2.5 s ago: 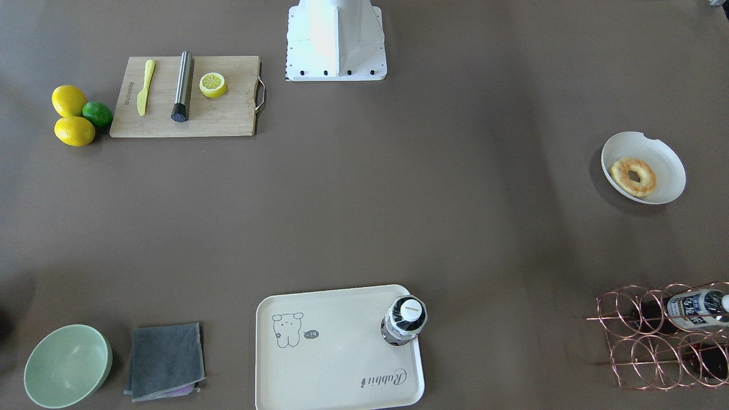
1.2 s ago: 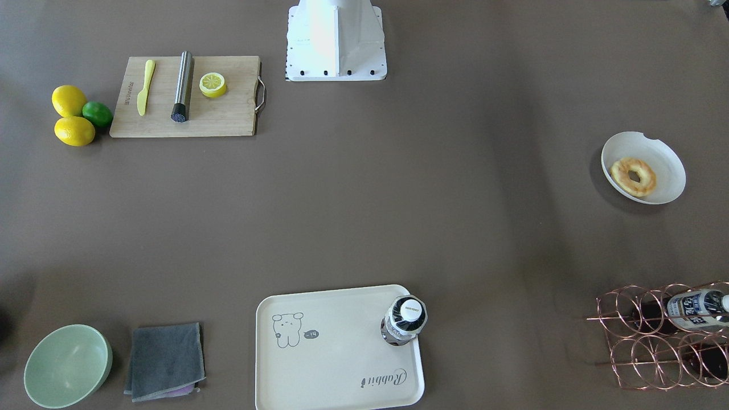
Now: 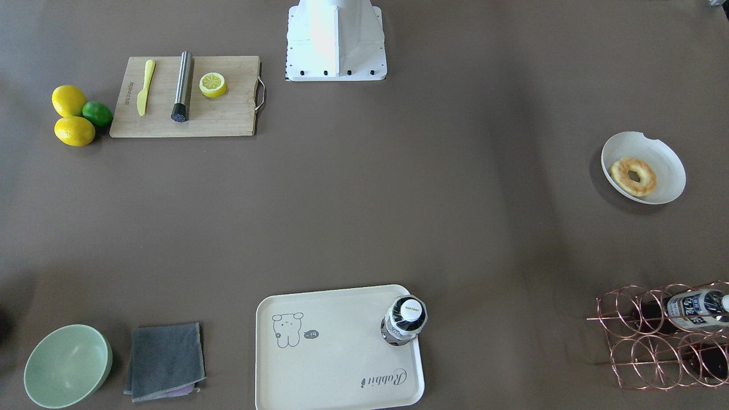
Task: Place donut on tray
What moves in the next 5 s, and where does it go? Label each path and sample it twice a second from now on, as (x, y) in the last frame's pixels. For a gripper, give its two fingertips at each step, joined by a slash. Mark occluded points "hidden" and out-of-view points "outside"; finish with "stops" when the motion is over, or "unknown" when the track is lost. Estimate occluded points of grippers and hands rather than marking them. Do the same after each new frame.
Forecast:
white plate: (644, 167) (644, 167) (644, 167) (644, 167) (644, 167) (644, 167) (643, 167) (641, 167) (639, 167) (610, 168) (581, 168)
golden donut: (633, 177) (633, 177) (633, 177) (633, 177) (633, 177) (633, 177) (633, 177) (632, 177) (630, 178) (602, 180) (574, 181)
robot's left gripper: outside outside outside/(724, 160) (717, 171)/(686, 164) (700, 176)/(676, 170) (693, 174)/(676, 171) (687, 173)/(673, 170) (676, 169)/(676, 169) (671, 171)/(671, 170) (656, 175)/(655, 175) (602, 166)/(601, 166)
robot's right gripper: outside outside outside outside outside outside outside outside outside (3, 159)/outside (79, 173)/(38, 182)

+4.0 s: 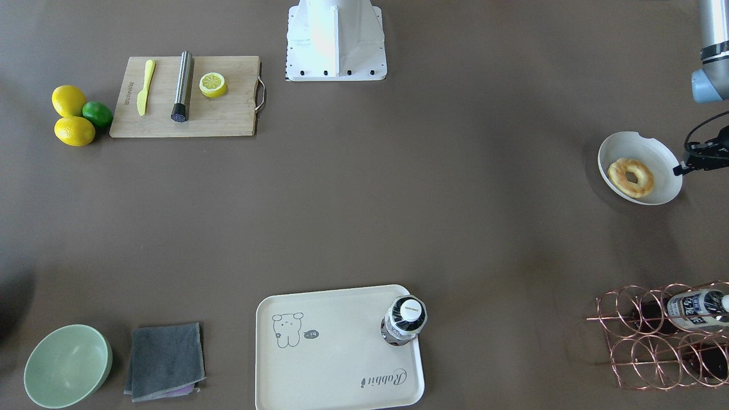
white plate: (640, 167) (611, 168) (582, 168) (512, 171) (406, 175) (368, 166) (339, 156) (310, 145) stops
golden donut: (631, 178) (603, 179) (575, 181) (508, 185) (408, 190) (371, 180) (342, 169) (314, 158) stops
robot's left gripper: (672, 170)/(671, 170) (657, 175)/(657, 175) (604, 166)/(603, 166) (532, 171)/(531, 171) (444, 169)/(443, 169) (380, 145)/(379, 145) (355, 131)/(354, 131) stops
robot's right gripper: outside (2, 159)/outside (74, 172)/(33, 181) (190, 168)/(151, 178) (256, 150)/(218, 158) (271, 138)/(233, 142) (269, 138)/(233, 140) (273, 137)/(235, 139) (272, 136)/(244, 137) (267, 137)/(255, 137) (264, 136)/(263, 136)

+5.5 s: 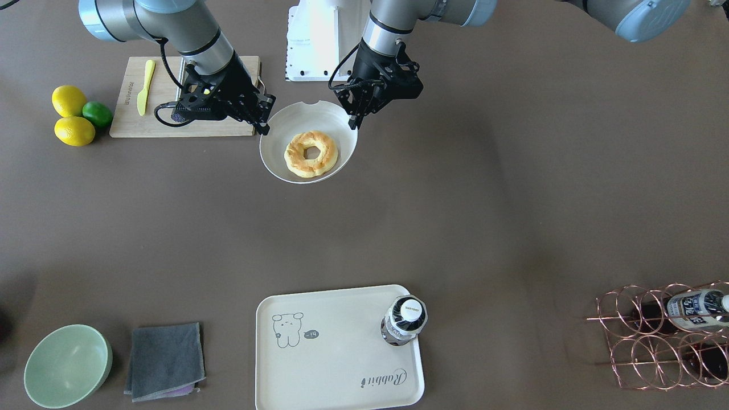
white plate: (309, 142) (309, 141) (296, 165) (282, 192) (273, 229) (278, 280) (299, 331) (312, 351) (318, 354) stops
golden donut: (311, 154) (311, 153) (295, 179) (278, 208) (265, 246) (266, 297) (286, 347) (300, 366) (308, 368) stops
robot's left gripper: (352, 127)/(351, 127) (362, 123)/(349, 124) (386, 110)/(347, 108) (424, 105)/(386, 102) (496, 114)/(458, 109) (587, 123)/(551, 114) (629, 126)/(595, 115) (637, 123)/(603, 112) (635, 129)/(602, 118) (637, 130)/(604, 120) (671, 133)/(635, 122)
robot's right gripper: (267, 133)/(266, 133) (266, 127)/(265, 127) (264, 127)/(263, 127) (251, 146)/(250, 146) (241, 201)/(240, 200) (263, 261)/(262, 260) (285, 299)/(285, 298) (297, 315)/(295, 313) (297, 314)/(273, 291) (176, 285)/(149, 263) (11, 239)/outside

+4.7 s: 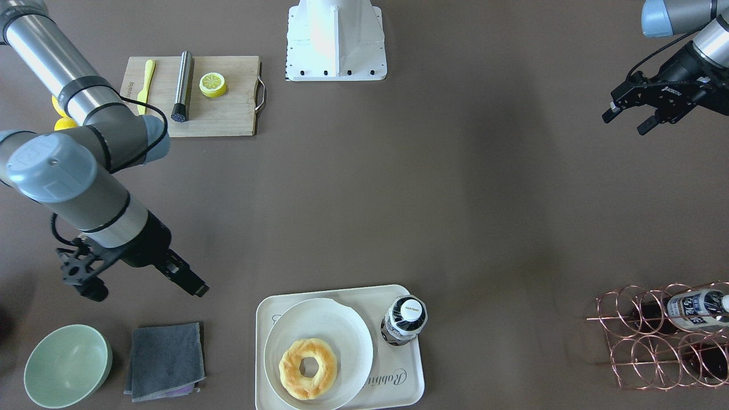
robot's left gripper: (643, 130)/(610, 119) (689, 133)/(651, 123) outside/(694, 119) outside outside stops
robot's right gripper: (120, 272)/(93, 253) outside outside outside outside outside outside stops

